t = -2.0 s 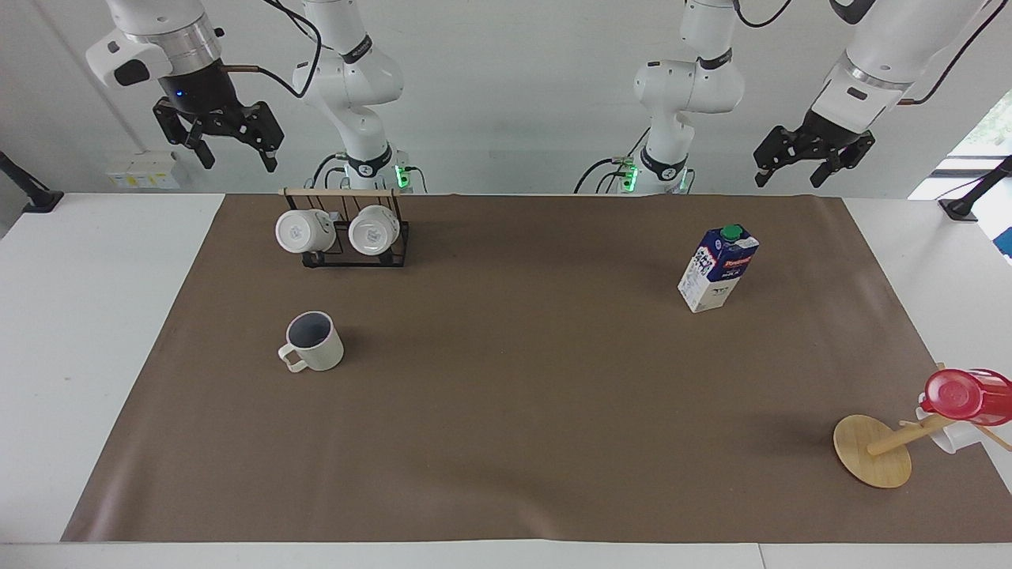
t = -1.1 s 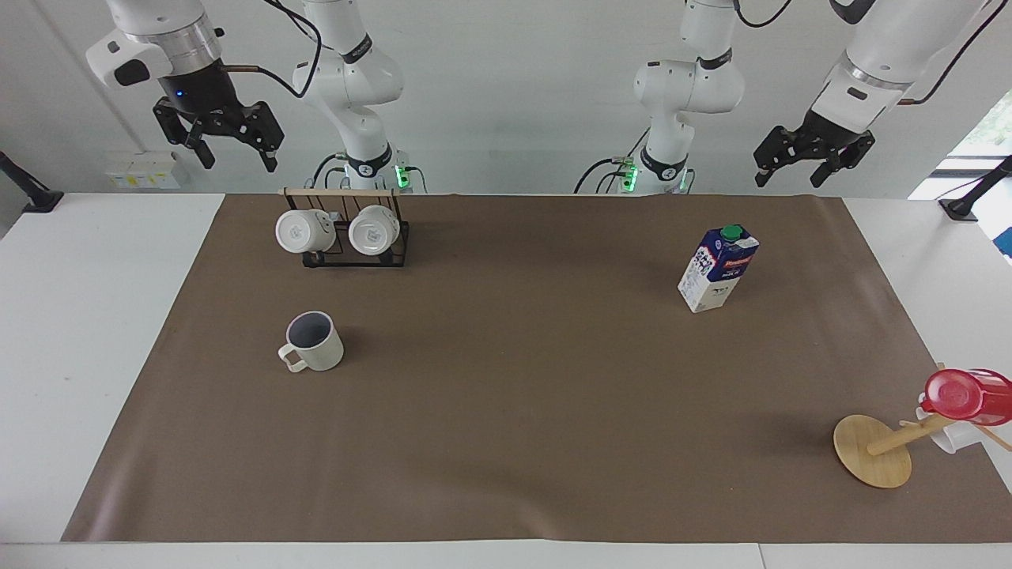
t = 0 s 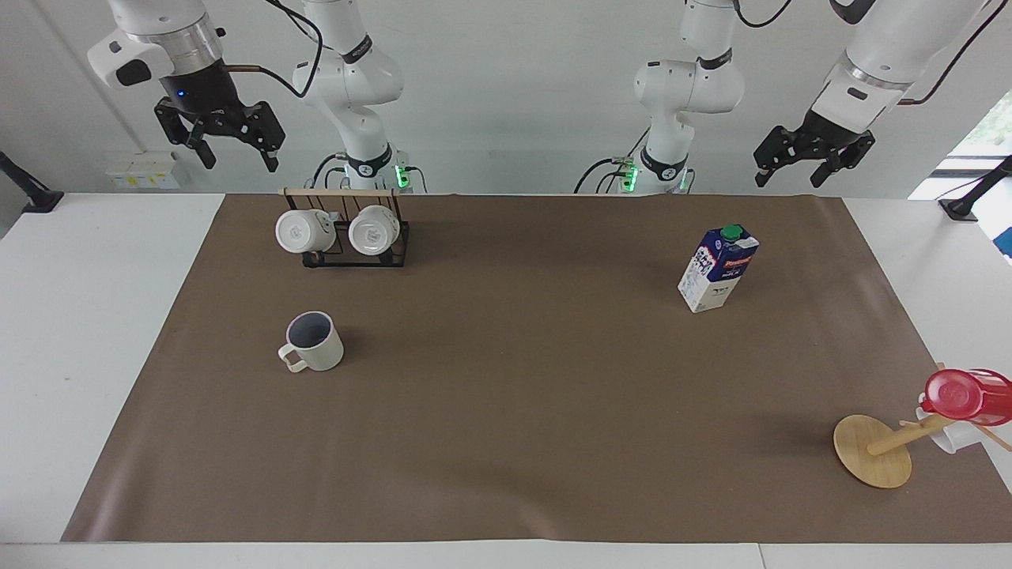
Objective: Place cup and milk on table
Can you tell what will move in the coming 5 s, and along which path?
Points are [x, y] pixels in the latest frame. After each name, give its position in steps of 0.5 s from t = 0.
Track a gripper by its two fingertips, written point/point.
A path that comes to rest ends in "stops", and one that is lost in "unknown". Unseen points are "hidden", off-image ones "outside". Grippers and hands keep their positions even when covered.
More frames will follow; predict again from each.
robot's right gripper: [213, 164]/[271, 168] [213, 164]/[271, 168] [217, 165]/[275, 168] [217, 164]/[276, 168] [226, 173]/[284, 177] [260, 228]/[316, 229] [284, 291]/[336, 291] [302, 318]/[351, 317] [306, 335]/[353, 333] [320, 340]/[343, 339] [327, 338]/[329, 338]

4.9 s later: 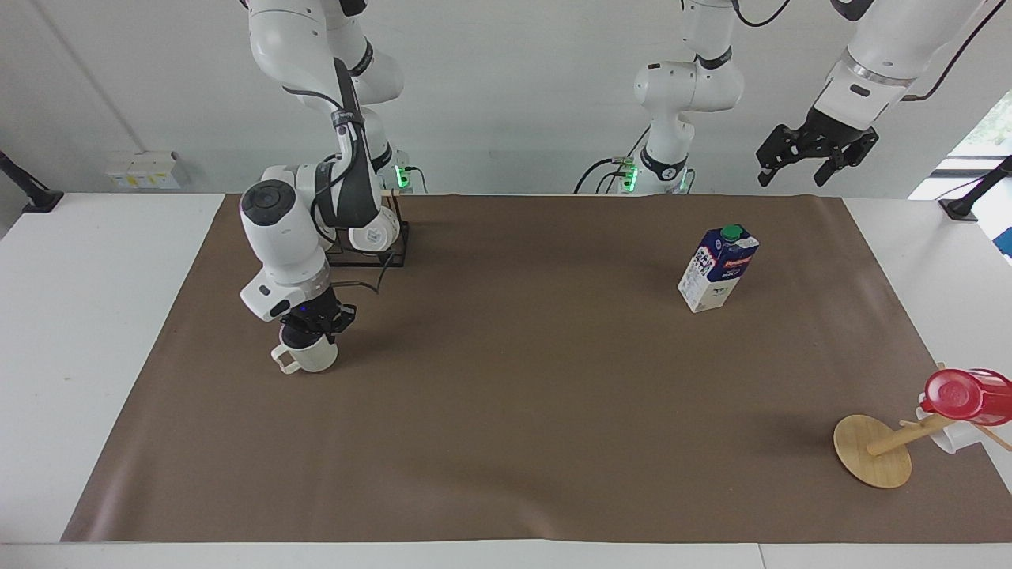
white mug with dark interior: [307, 345] [321, 313] [405, 294] [462, 294] [486, 303] stops
robot's left gripper: [766, 182]/[818, 181] [765, 183]/[817, 182] [748, 186]/[796, 185] [725, 205]/[770, 202] [722, 220]/[766, 217] [719, 231]/[763, 228] [719, 238]/[763, 235] [717, 244]/[760, 240] [712, 249]/[754, 245] stops
robot's right gripper: [328, 340]/[330, 340] [340, 309]/[342, 309] [426, 289]/[428, 290] [486, 290]/[488, 290] [504, 302]/[506, 302] [507, 300]/[509, 300] [505, 300]/[507, 300] [496, 299]/[516, 299] [467, 287]/[514, 286] [407, 272]/[457, 272] [297, 243]/[349, 245]

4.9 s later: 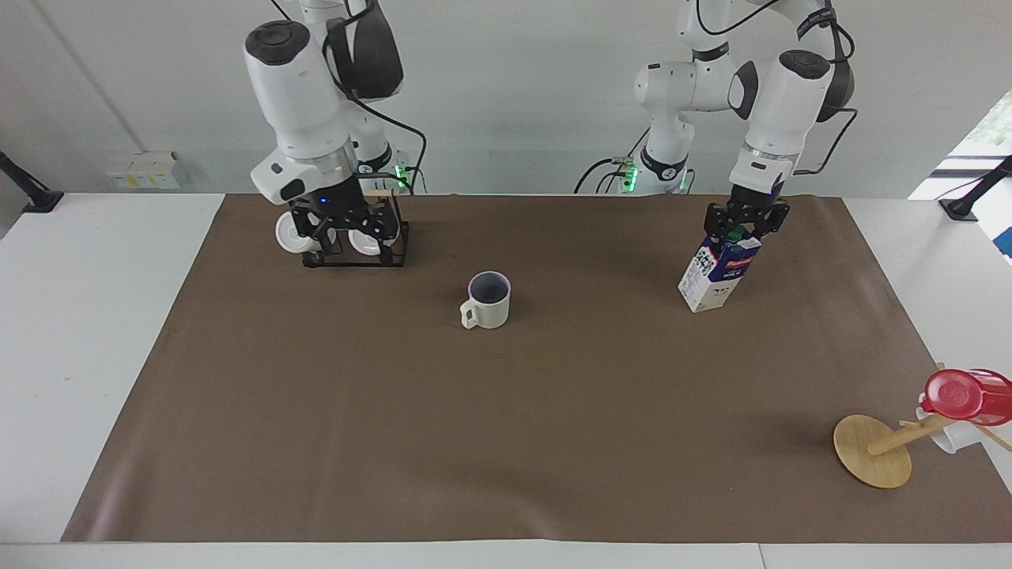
blue and white milk carton: [719, 269] [719, 269] [720, 269] [677, 271] [630, 275] [580, 281] [567, 282] [554, 280] stops
robot's left gripper: [718, 252]/[752, 249] [721, 252]/[750, 250] [724, 251]/[750, 249] [682, 246]/[706, 243] [630, 251]/[656, 250] [577, 263]/[603, 262] [561, 264]/[585, 263] [549, 264]/[574, 262] [546, 266]/[572, 264] [541, 268]/[576, 265] [535, 264]/[581, 261]
robot's right gripper: [328, 252]/[380, 253] [236, 222]/[288, 224] [195, 171]/[252, 174] [205, 163]/[265, 165] [212, 160]/[272, 162] [212, 160]/[271, 162] [212, 159]/[271, 162] [211, 159]/[271, 162] [211, 159]/[271, 162] [212, 159]/[272, 162] [222, 159]/[279, 161]

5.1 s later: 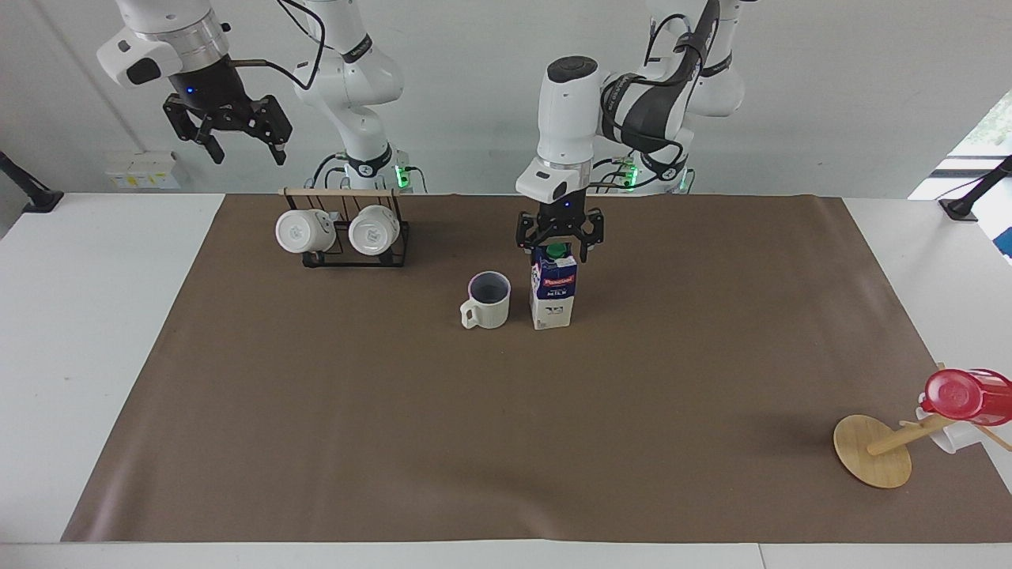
robot's left gripper: [535, 264]/[581, 261] [546, 247]/[594, 242] [619, 230]/[672, 225] [699, 216]/[754, 213] [734, 207]/[790, 204] [783, 208]/[838, 203] [782, 201]/[837, 196] [770, 200]/[823, 198] [753, 200]/[806, 199] stops

